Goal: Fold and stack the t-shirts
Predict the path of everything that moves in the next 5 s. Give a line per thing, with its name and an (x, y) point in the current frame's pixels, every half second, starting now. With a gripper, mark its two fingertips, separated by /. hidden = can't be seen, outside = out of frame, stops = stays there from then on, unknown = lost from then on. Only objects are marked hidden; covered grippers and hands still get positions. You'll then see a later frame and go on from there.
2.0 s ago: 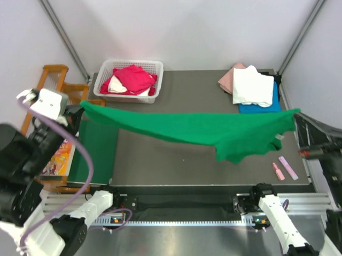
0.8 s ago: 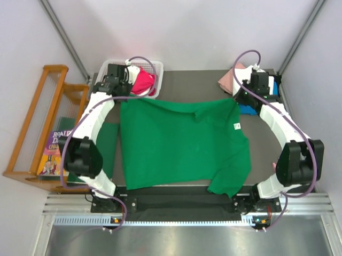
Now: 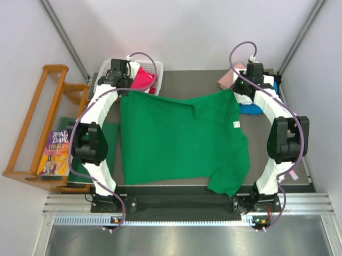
green t-shirt: (185, 139) (184, 142) (184, 146) (186, 149) (188, 151) (188, 152) (186, 146) (187, 145) (187, 150) stops
robot's left gripper: (122, 91)/(122, 91) (122, 106)/(122, 106) (119, 112)/(119, 112) (119, 117)/(119, 117) (120, 133)/(120, 133) (122, 136)/(122, 136) (124, 112)/(124, 112) (120, 117)/(120, 117) (119, 138)/(119, 138) (115, 137)/(128, 145) (121, 127)/(136, 134)
robot's right gripper: (231, 88)/(231, 88) (234, 101)/(234, 101) (238, 108)/(238, 108) (243, 108)/(243, 108) (234, 120)/(234, 120) (241, 115)/(241, 115) (234, 105)/(234, 105) (235, 100)/(235, 100) (235, 122)/(235, 122) (232, 131)/(239, 135) (226, 108)/(232, 112)

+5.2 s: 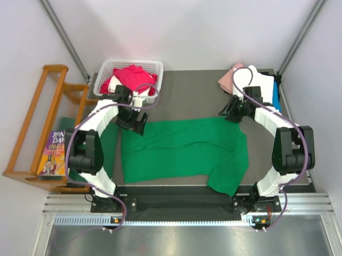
robot's left gripper: (128, 130)/(142, 135) (131, 133)/(145, 137) (129, 133)/(143, 139) (129, 133)/(143, 138) (142, 137)/(155, 148) (141, 159)/(150, 171) (137, 165)/(146, 176) (127, 167)/(139, 173) (126, 164)/(138, 170) (132, 149)/(144, 156) (134, 147)/(146, 155)
robot's right gripper: (220, 114)/(225, 118) (219, 123)/(224, 126) (221, 112)/(226, 115) (221, 110)/(227, 113) (215, 122)/(222, 125) (215, 133)/(222, 136) (211, 118)/(218, 121) (209, 122)/(215, 125) (209, 118)/(214, 121) (216, 108)/(221, 111) (221, 108)/(226, 111)

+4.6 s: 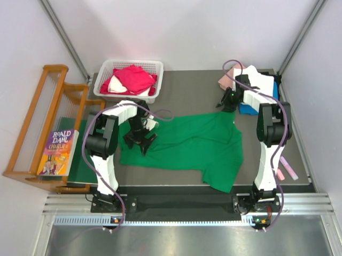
robot's left gripper: (132, 149)/(144, 156) (134, 147)/(146, 155) (131, 133)/(144, 140) (131, 131)/(144, 137) (131, 131)/(144, 137) (131, 131)/(144, 137) (132, 124)/(145, 130) (130, 123)/(143, 129) (122, 138)/(135, 150) (120, 151)/(133, 162) (116, 161)/(128, 173)
robot's right gripper: (217, 108)/(222, 111) (221, 106)/(226, 110) (215, 116)/(221, 119) (214, 118)/(220, 122) (221, 114)/(227, 117) (229, 112)/(235, 116) (231, 107)/(236, 111) (234, 103)/(240, 106) (215, 123)/(222, 125) (217, 150)/(225, 152) (214, 164)/(221, 165)

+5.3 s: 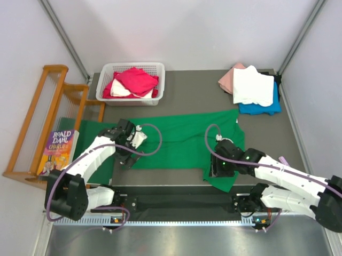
robot's left gripper: (116, 156)/(129, 168) (120, 157)/(131, 168) (123, 161)/(131, 168) (125, 161)/(129, 166) (125, 161)/(129, 165) (124, 160)/(128, 164) (122, 159)/(126, 163) (120, 160)/(128, 168) (119, 169)/(126, 177) (120, 171)/(126, 179) (122, 174)/(125, 178)
robot's right gripper: (210, 175)/(218, 175) (208, 179)/(216, 177) (207, 178)/(215, 177) (206, 184)/(213, 182) (206, 178)/(209, 177) (209, 179)/(209, 179) (215, 180)/(215, 180) (220, 181)/(220, 181) stops

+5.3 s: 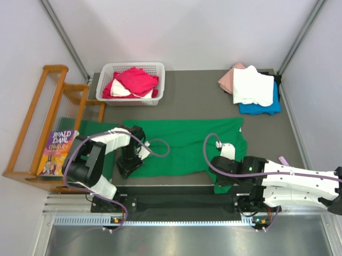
green t-shirt: (188, 150) (188, 150) (187, 148) (186, 147) (185, 145) (183, 142) stops
robot's left gripper: (122, 174)/(126, 179) (124, 177)/(124, 177) (126, 157)/(126, 157) (117, 170)/(117, 170) (119, 153)/(119, 153) (122, 137)/(122, 137) (118, 134)/(125, 141) (115, 132)/(125, 142) (126, 131)/(135, 142) (129, 133)/(139, 144) (132, 134)/(141, 145)
robot's right gripper: (218, 179)/(218, 179) (218, 179)/(218, 179) (217, 176)/(217, 176) (216, 182)/(216, 182) (221, 163)/(221, 163) (218, 148)/(218, 148) (221, 138)/(221, 138) (218, 135)/(218, 135) (217, 123)/(230, 123) (226, 140)/(237, 142) (225, 151)/(232, 153)

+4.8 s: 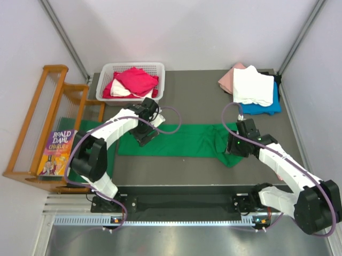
robot's left gripper: (132, 134)/(141, 145) (132, 135)/(141, 146) (129, 139)/(138, 150) (128, 139)/(136, 151) (126, 141)/(135, 153) (126, 141)/(135, 153) (126, 142)/(135, 153) (126, 142)/(135, 153) (123, 140)/(132, 152) (122, 140)/(131, 152) (130, 133)/(140, 144)
robot's right gripper: (226, 151)/(235, 153) (224, 152)/(229, 153) (226, 149)/(226, 149) (229, 135)/(229, 135) (240, 127)/(240, 127) (232, 128)/(246, 131) (224, 124)/(239, 129) (222, 146)/(235, 150) (229, 143)/(244, 150) (237, 132)/(252, 140) (208, 128)/(223, 134)

